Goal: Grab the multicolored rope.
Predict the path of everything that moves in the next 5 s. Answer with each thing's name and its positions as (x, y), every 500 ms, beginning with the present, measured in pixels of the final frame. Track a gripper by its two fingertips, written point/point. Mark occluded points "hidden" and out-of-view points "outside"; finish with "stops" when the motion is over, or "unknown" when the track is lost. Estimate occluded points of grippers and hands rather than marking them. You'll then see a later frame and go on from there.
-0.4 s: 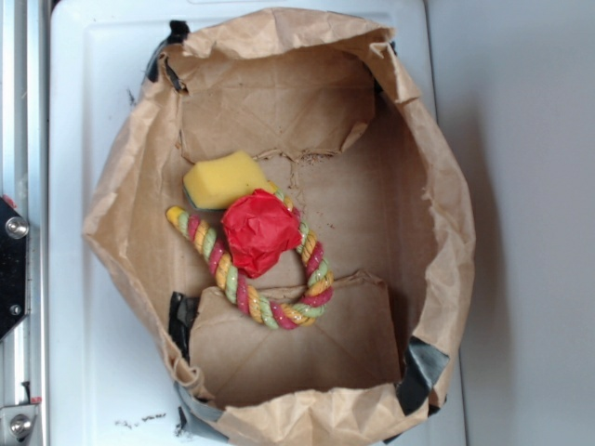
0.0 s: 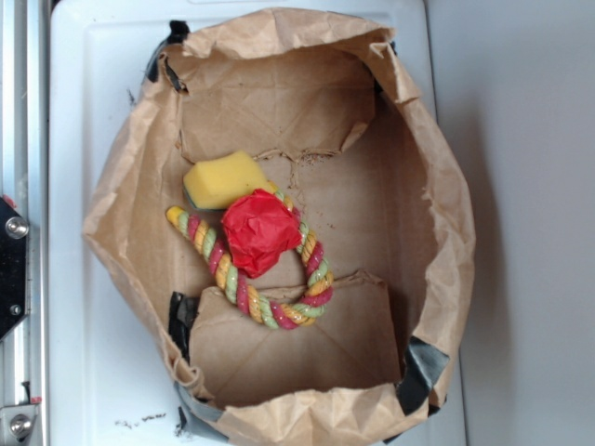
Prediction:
robot gripper: outside outside (242, 214)/(284, 214) (251, 218)/(291, 218) (265, 236)/(303, 236) (277, 268)/(318, 270) (293, 297)/(344, 301) (314, 299)/(377, 303) (325, 295)/(397, 299) (337, 285)/(415, 290) (342, 283)/(421, 288)

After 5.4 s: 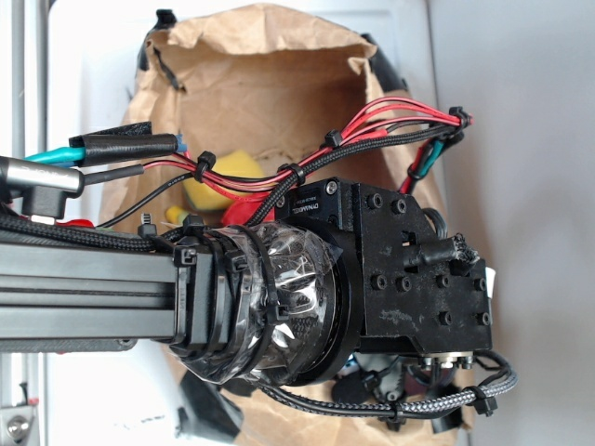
multicolored rope: (260, 265) (260, 265) (259, 265) (258, 264) (262, 264) (267, 265) (271, 260) (286, 250) hidden hidden (297, 200)
yellow sponge: (224, 181) (222, 181) (217, 182) (208, 183) (206, 184) (206, 185) (208, 186) (205, 184) hidden hidden hidden
crumpled red paper: (260, 231) (259, 231) (254, 231) (248, 232) (252, 234) (254, 237) (252, 238) (237, 238) (234, 241) (230, 244) hidden
robot gripper: (344, 283)/(423, 288) (318, 278)/(394, 282) (299, 275)/(372, 279) (297, 274)/(360, 277) (317, 269)/(353, 272) (328, 268)/(354, 271) (332, 259)/(358, 262) (321, 253)/(348, 256) (320, 242)/(350, 245) (318, 231)/(351, 234) (283, 211)/(322, 214)

